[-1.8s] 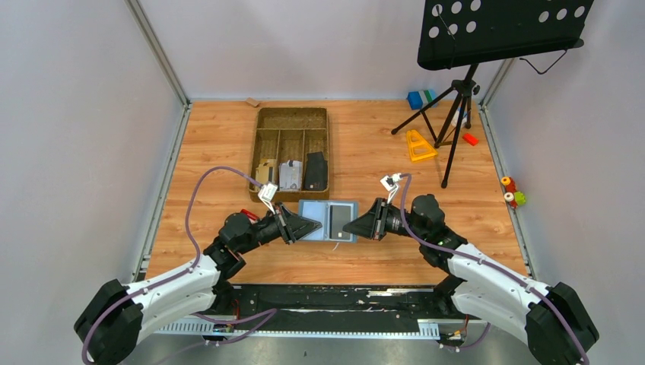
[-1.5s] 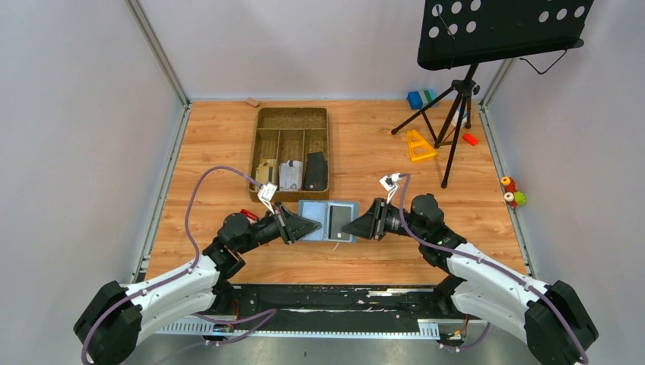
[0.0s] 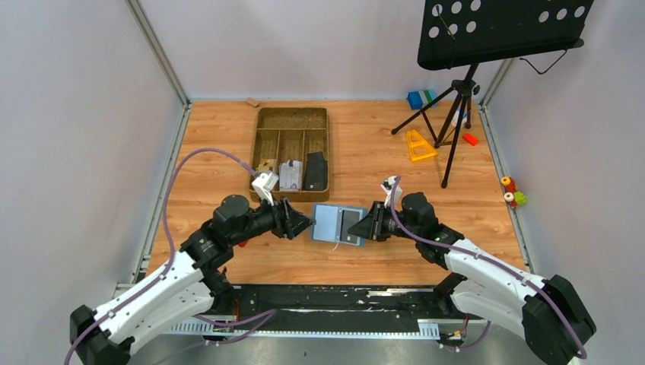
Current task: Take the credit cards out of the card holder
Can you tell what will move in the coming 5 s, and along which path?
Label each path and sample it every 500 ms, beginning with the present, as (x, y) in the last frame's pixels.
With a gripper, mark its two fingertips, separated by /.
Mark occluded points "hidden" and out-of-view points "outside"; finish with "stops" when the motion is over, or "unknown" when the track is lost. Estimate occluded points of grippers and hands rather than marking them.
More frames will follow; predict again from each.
blue card holder: (339, 224) (335, 223) (334, 225) (332, 225) (330, 225) (330, 227) (332, 230) (336, 232) (343, 219) (345, 209) (339, 210)
robot's left gripper: (304, 215)/(315, 220) (323, 226)/(332, 231) (321, 225)/(328, 227) (323, 227)/(327, 228) (331, 234)/(333, 235) (334, 234)/(335, 235) (330, 225)/(332, 226) (321, 219)/(326, 221) (311, 228)/(324, 232) (307, 237)/(320, 240) (312, 225)/(323, 231)
robot's right gripper: (349, 230)/(351, 230) (347, 229)/(349, 229) (345, 229)/(347, 228) (343, 229)/(344, 229) (341, 230)/(342, 230) (339, 226)/(340, 225) (340, 229)/(340, 228) (345, 233)/(346, 233) (353, 223)/(355, 223) (356, 211)/(358, 211) (350, 212)/(351, 213)

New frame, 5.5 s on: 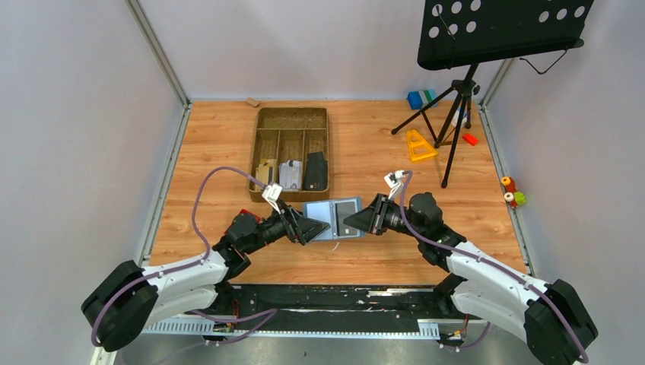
robot's right gripper: (344, 220)/(346, 220) (345, 222)/(347, 222) (346, 229)/(353, 227) (348, 233)/(350, 232) (348, 234)/(349, 233) (350, 228)/(351, 228) stops

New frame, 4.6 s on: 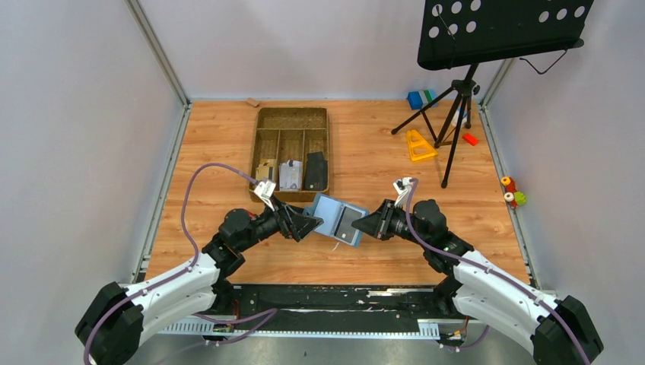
blue card holder: (339, 220) (336, 222) (333, 220) (324, 219) (319, 218) (319, 217) (319, 217) (321, 216) (321, 215) (322, 213) (322, 206)
robot's left gripper: (309, 211)/(321, 218) (318, 213)/(330, 221) (319, 219)/(331, 226) (322, 220)/(327, 223) (318, 218)/(318, 218) (318, 216)/(318, 216) (318, 216)/(318, 216) (318, 221)/(324, 223) (321, 218)/(324, 219) (309, 218)/(319, 221) (312, 217)/(323, 219)
robot's right gripper: (353, 223)/(354, 223) (351, 225)/(353, 225) (348, 222)/(349, 222) (339, 220)/(340, 220) (335, 227)/(342, 224) (336, 228)/(339, 227) (336, 228)/(337, 228) (337, 228)/(338, 227) (335, 226)/(336, 226) (340, 226)/(341, 226) (339, 214)/(340, 214)

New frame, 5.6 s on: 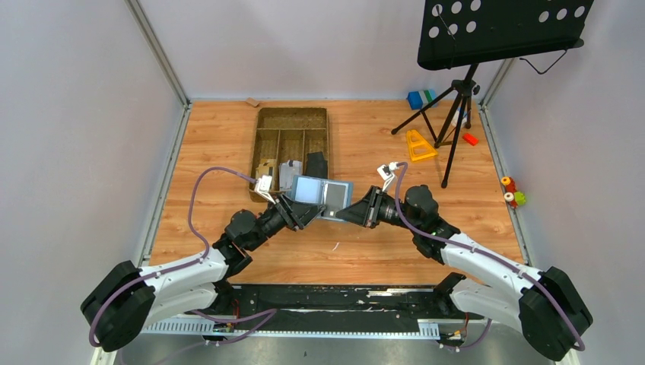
blue card holder: (322, 199) (321, 199) (319, 200) (318, 201) (320, 200) (321, 200) (321, 200) (321, 200) (321, 201) (321, 206) (330, 210)
robot's left gripper: (318, 204)/(324, 205) (321, 204)/(324, 204) (320, 204)/(323, 204) (319, 204)/(322, 204) (315, 204)/(319, 204) (319, 207)/(322, 206) (321, 206)/(322, 206) (320, 206)/(320, 206) (319, 208)/(319, 208) (317, 213)/(318, 213) (292, 209)/(308, 212)

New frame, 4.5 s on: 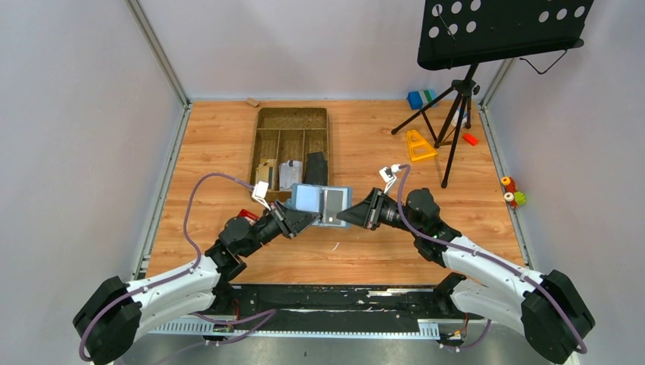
robot's left gripper: (317, 212)/(318, 213) (292, 209)/(308, 212) (305, 214)/(312, 217) (321, 220)/(326, 223) (316, 220)/(322, 222) (322, 221)/(327, 224) (325, 222)/(329, 225) (324, 223)/(329, 225) (329, 223)/(331, 224) stops

